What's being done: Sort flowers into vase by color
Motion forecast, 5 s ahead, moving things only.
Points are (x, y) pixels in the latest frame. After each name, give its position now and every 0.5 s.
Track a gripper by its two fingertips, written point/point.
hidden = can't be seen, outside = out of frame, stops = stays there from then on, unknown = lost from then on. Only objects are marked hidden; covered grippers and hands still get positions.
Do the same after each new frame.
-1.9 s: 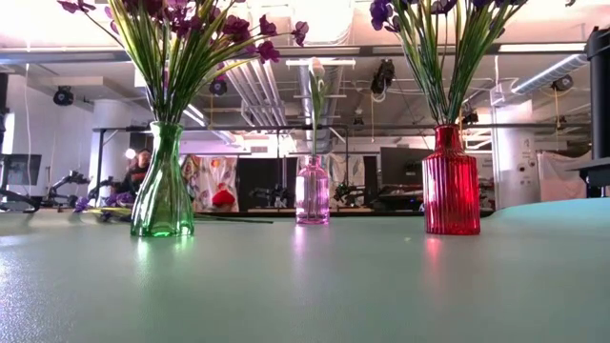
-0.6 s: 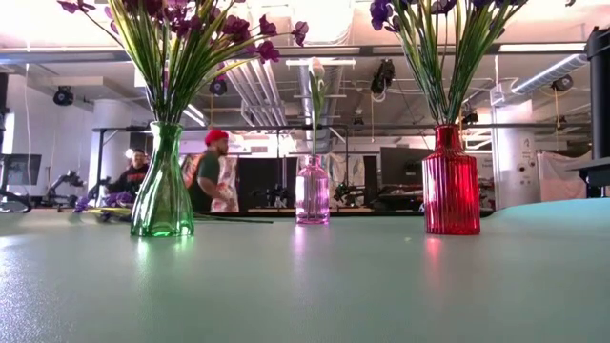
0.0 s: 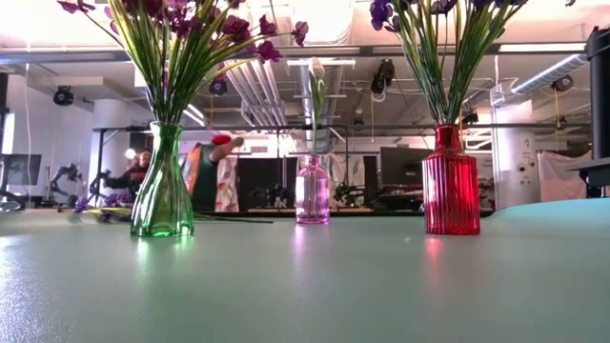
white and blue tulip: (273, 4) (279, 33) (281, 47) (285, 54) (290, 64) (296, 79) (298, 93) (295, 128) (294, 132) stops
robot's left gripper: outside (288, 28)/(288, 28) (292, 42)/(292, 42) (292, 33)/(292, 33) (301, 48)/(301, 48) (306, 57)/(306, 57) (307, 62)/(307, 62) (307, 65)/(307, 63) (309, 65)/(309, 59) (298, 44)/(299, 35) (272, 9)/outside

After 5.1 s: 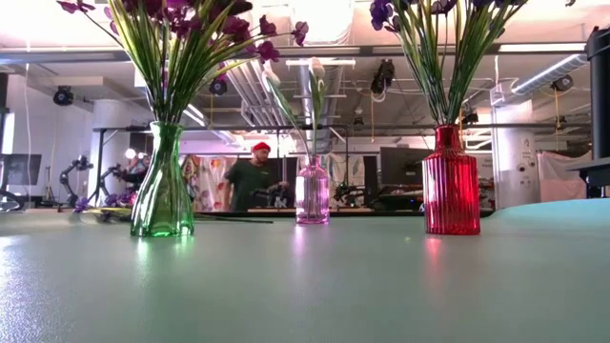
robot's left gripper: (260, 7)/outside (207, 53)/(212, 44) (197, 89)/(197, 88) (188, 114)/(186, 116) (177, 140)/(176, 143) (165, 167)/(163, 168) (164, 198)/(160, 194) (186, 202)/(182, 201) (186, 210)/(182, 210) stops

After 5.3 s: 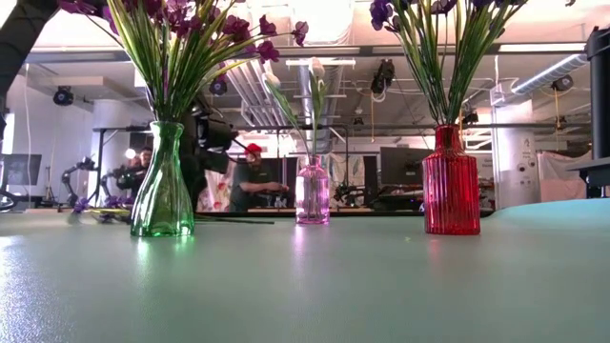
dark purple flower bunch: (156, 211) (156, 211) (147, 209) (152, 168) (156, 127) (183, 74) (224, 14) (229, 2) (236, 5) hidden hidden
robot's left gripper: (193, 213)/(188, 209) (186, 220)/(181, 219) (174, 215)/(174, 215) (187, 174)/(187, 174) (186, 134)/(186, 134) (207, 78)/(207, 78) outside outside outside outside outside

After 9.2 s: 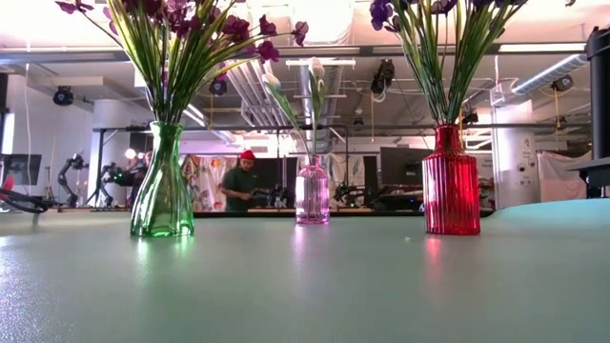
dark purple flower bunch: hidden hidden hidden hidden hidden hidden hidden hidden (457, 2) (456, 8) (452, 13)

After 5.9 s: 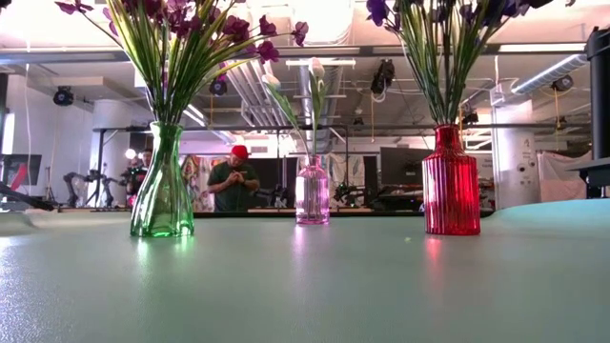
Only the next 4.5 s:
dark purple flower bunch: (448, 21) (447, 24) (447, 26) (446, 29) (446, 33) (446, 36) (447, 43) (448, 50) (449, 53) (451, 54)
robot's right gripper: outside outside outside outside (429, 5)/(430, 5) (427, 5)/(428, 5) outside/(432, 3) outside outside outside

